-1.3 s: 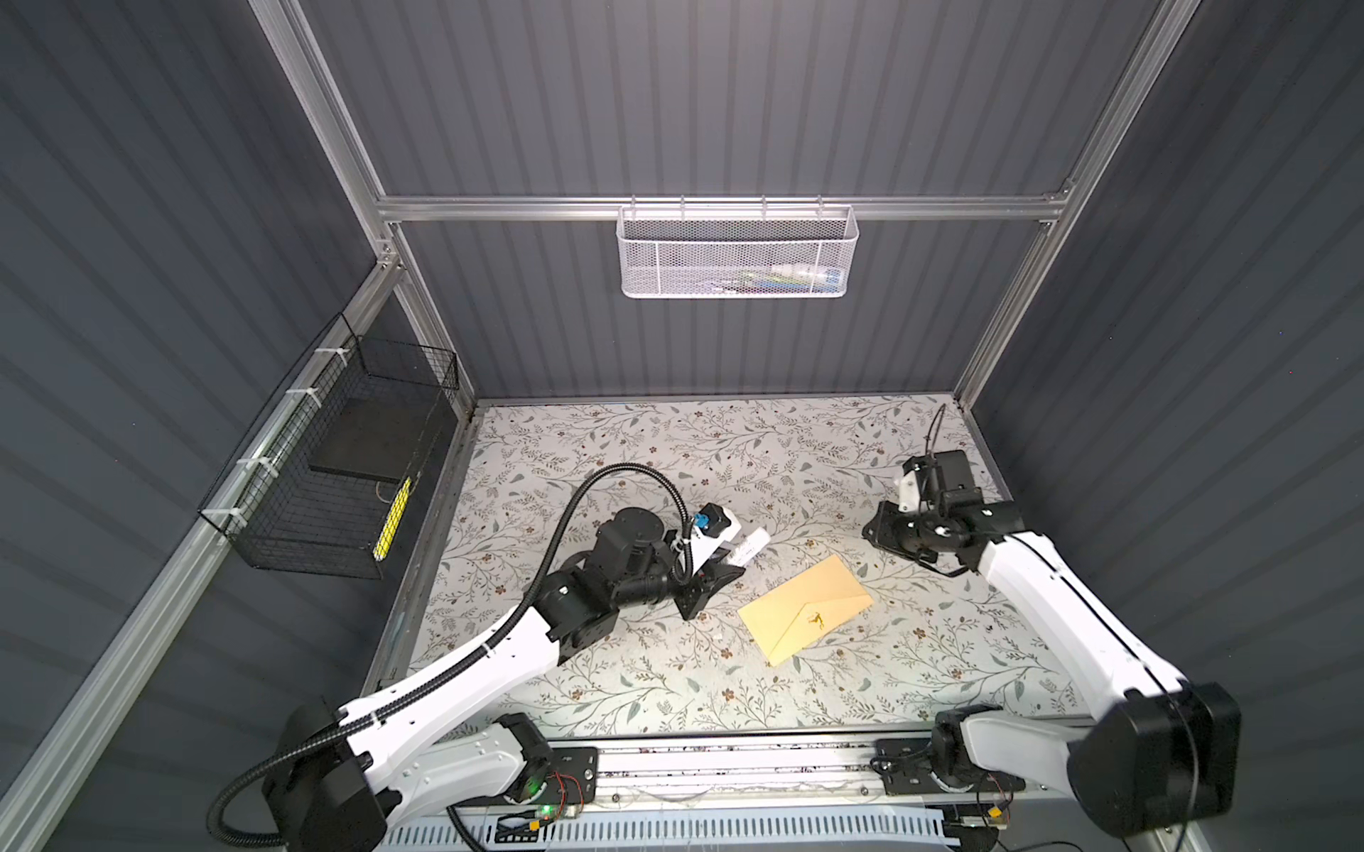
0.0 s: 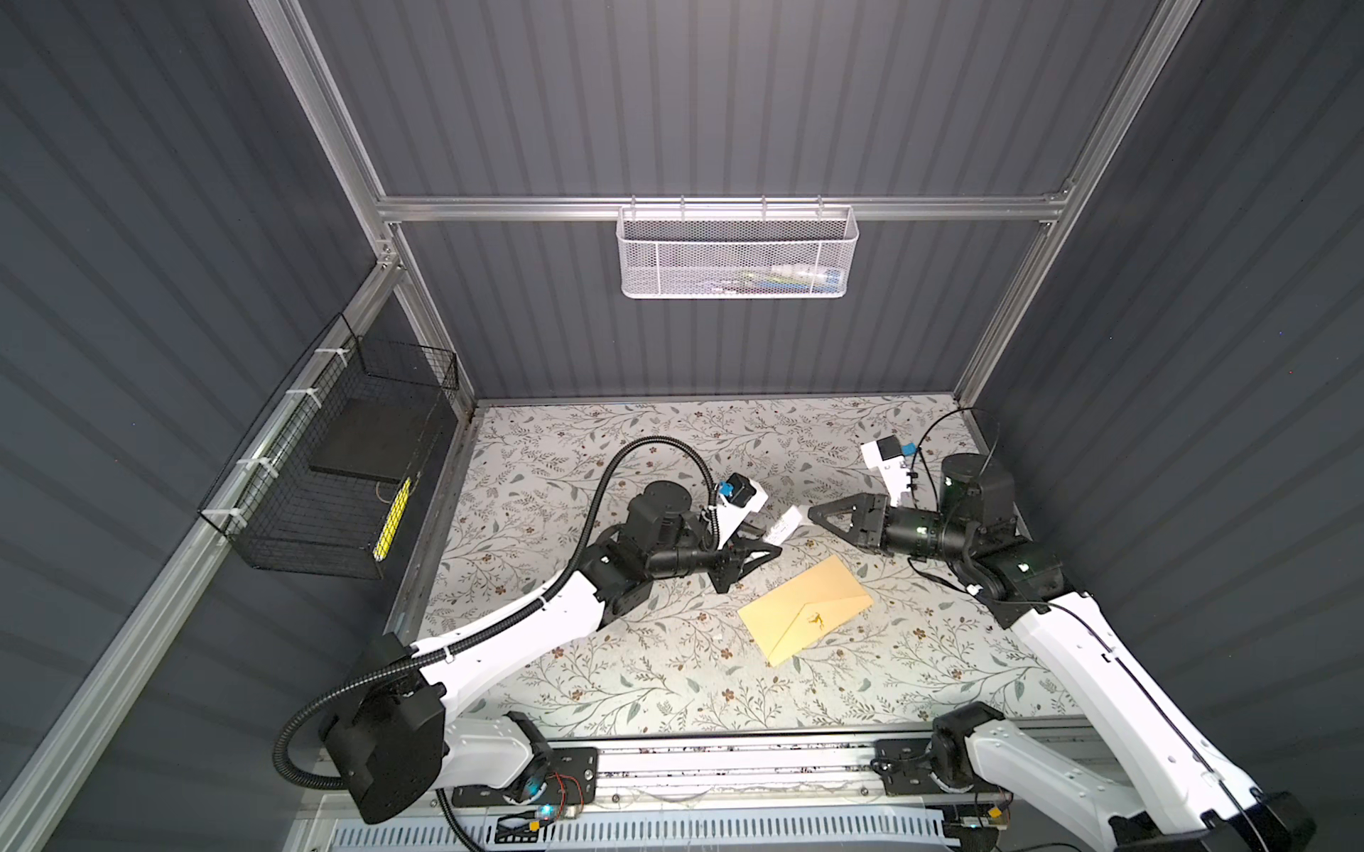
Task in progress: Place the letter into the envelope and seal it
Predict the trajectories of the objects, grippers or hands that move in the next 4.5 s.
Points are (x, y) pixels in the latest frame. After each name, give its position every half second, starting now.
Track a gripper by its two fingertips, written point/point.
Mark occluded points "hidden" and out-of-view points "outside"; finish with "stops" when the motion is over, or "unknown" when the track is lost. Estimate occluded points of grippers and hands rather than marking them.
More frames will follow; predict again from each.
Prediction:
white glue stick: (780, 530) (777, 537) (773, 543) (771, 547) hidden hidden hidden hidden hidden (676, 601)
robot's left gripper: (775, 541)/(781, 552) (768, 552)/(774, 563) (763, 553)/(768, 566) (750, 563)/(757, 574) (675, 596)/(686, 599) (668, 606)/(679, 608) (667, 609)/(678, 611) (666, 609)/(684, 612) (665, 607)/(686, 609) (631, 505)/(681, 508)
robot's right gripper: (808, 515)/(813, 517) (800, 522)/(804, 524) (788, 533)/(793, 534) (803, 514)/(829, 529) (858, 586)/(868, 593) (857, 621)/(861, 622) (838, 590)/(844, 592) (801, 570)/(809, 573) (794, 564)/(814, 572) (843, 507)/(892, 516)

